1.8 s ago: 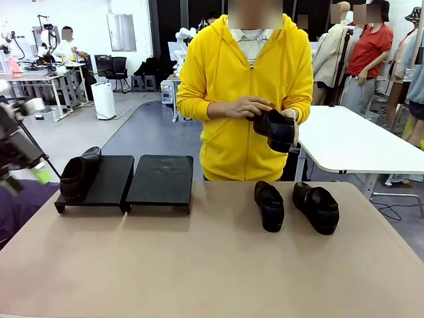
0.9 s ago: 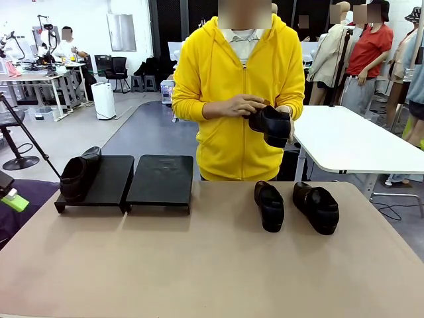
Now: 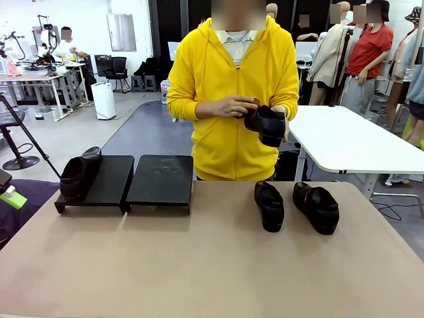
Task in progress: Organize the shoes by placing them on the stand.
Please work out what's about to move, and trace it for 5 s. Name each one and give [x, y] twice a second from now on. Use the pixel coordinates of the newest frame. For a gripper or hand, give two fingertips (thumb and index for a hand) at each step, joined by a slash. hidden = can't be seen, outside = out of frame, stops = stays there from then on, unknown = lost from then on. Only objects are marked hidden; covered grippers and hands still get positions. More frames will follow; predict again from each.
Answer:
black leather shoe: [266, 124] [262, 121] [264, 122] [265, 123] [280, 128] [352, 178] [353, 195] [354, 208] stops
brown wooden shoe brush: [247, 107] [237, 97] [238, 98] [238, 99] [248, 100] [260, 104] [263, 106] [264, 107] [258, 103] [250, 100] hidden
hand on the left: [254, 100]/[258, 107] [242, 93]/[248, 101] [242, 94]/[248, 101] [242, 95]/[249, 102] [246, 94]/[254, 97] [256, 99]/[265, 101] [259, 101]/[268, 104] [260, 101]/[269, 105] [255, 97]/[263, 101] [243, 104]/[250, 108] [223, 150]/[219, 157]
hand on the right: [272, 109]/[286, 140] [268, 107]/[282, 137] [268, 107]/[283, 138] [269, 108]/[284, 139] [282, 111]/[299, 143] [349, 161]/[377, 172] [363, 180]/[385, 193] [358, 188]/[372, 200] [289, 163]/[296, 170] [278, 182]/[285, 189] [272, 182]/[278, 189]
robot's right gripper: outside [401, 225]/[379, 201] [415, 207]/[392, 187] outside outside/[401, 186] outside outside outside outside [392, 192]/[364, 183] [296, 174]/[268, 168]

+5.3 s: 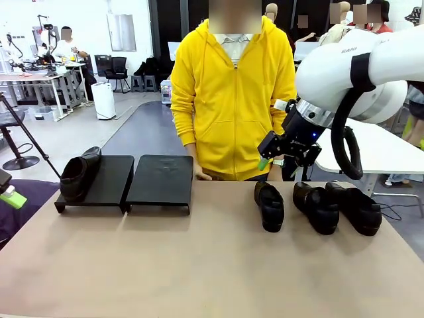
black leather shoe with strap: [269, 206] [269, 206] [269, 206] [269, 206] [269, 206] [269, 206] [275, 205] [283, 203] [291, 202] [270, 215] [249, 228]
hand on the left: [211, 178]/[200, 187] [193, 177]/[185, 186] [192, 178]/[185, 186] [202, 181]/[194, 189] [208, 182]/[200, 189] [211, 181]/[203, 189] [211, 181]/[203, 189] [211, 181]/[202, 189] [210, 181]/[201, 189] outside outside
hand on the right: [268, 182]/[274, 189] [268, 182]/[274, 190] [271, 182]/[278, 189] outside [286, 182]/[291, 189] [286, 181]/[291, 189] outside outside outside outside outside
robot's right gripper: [289, 174]/[261, 168] [289, 178]/[261, 172] [275, 190]/[251, 187] [273, 202]/[248, 199] [269, 202]/[247, 200] [264, 205]/[253, 204] [261, 204]/[260, 204] [273, 179]/[272, 179] [280, 193]/[278, 193] [280, 201]/[279, 201] [257, 210]/[255, 210]

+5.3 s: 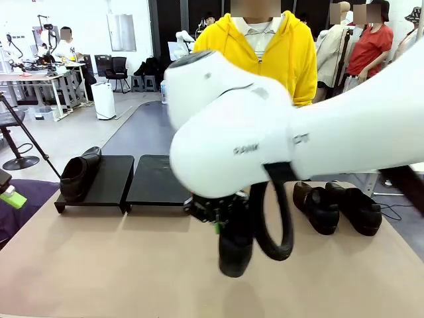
black leather shoe with strap: [236, 235] [219, 246] [202, 256] [197, 259] stops
robot's left gripper: [21, 205]/outside [21, 205]/outside [21, 205]/outside [21, 205]/outside [21, 205]/outside [21, 205]/outside [20, 205]/outside [20, 205]/outside [20, 205]/outside [20, 205]/outside [128, 235]/[94, 242]
robot's right gripper: [222, 229]/[221, 229] [197, 242]/[196, 242] [186, 258]/[184, 258] [192, 254]/[180, 256] [209, 223]/[179, 225] [299, 197]/[266, 192] [393, 185]/[366, 166] outside/[392, 197] outside/[400, 190] stops

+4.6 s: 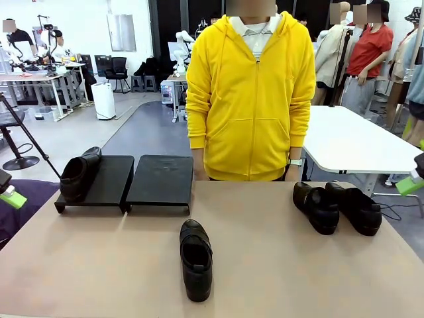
black leather shoe with strap: [196, 260] [196, 260] [196, 260] [196, 260] [196, 260] [196, 260] [196, 260] [196, 260] [191, 253] [186, 247] [131, 231]
robot's left gripper: [25, 205]/outside [153, 237]/[119, 243] [177, 230]/[144, 235] [179, 231]/[146, 237] [183, 249]/[148, 258] [190, 251]/[156, 260] [194, 260]/[162, 266] [188, 261]/[171, 265] [185, 260]/[183, 260] [186, 252]/[184, 252] [115, 224]/[113, 224]

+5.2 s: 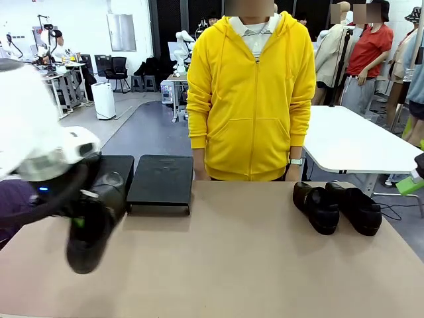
black leather shoe with strap: [95, 222] [79, 209] [83, 203] [90, 179] [96, 169] [101, 167] [106, 166] [109, 168] [105, 168] [106, 168] [107, 173]
robot's left gripper: [78, 220]/[77, 220] [62, 210]/[60, 210] [64, 214]/[62, 214] [71, 179]/[69, 179] [93, 167]/[91, 167] [93, 168]/[91, 168] [94, 170]/[93, 170] [98, 172]/[96, 172] [95, 169]/[93, 170] [96, 170]/[93, 170] [103, 167]/[87, 168]

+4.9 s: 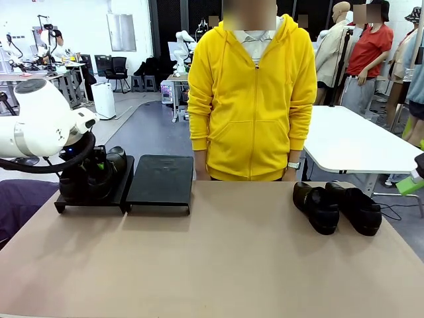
robot's left gripper: [102, 167]/[87, 168] [109, 162]/[84, 163] [107, 140]/[83, 138] [58, 143]/[46, 146] [3, 182]/outside stops
robot's right gripper: outside/[400, 189] outside/[400, 189] outside/[400, 189] outside/[400, 189] outside/[400, 189] outside/[400, 189] outside/[400, 189] outside/[400, 189] [402, 207]/[364, 198] [382, 192]/[348, 189] [379, 197]/[346, 192]

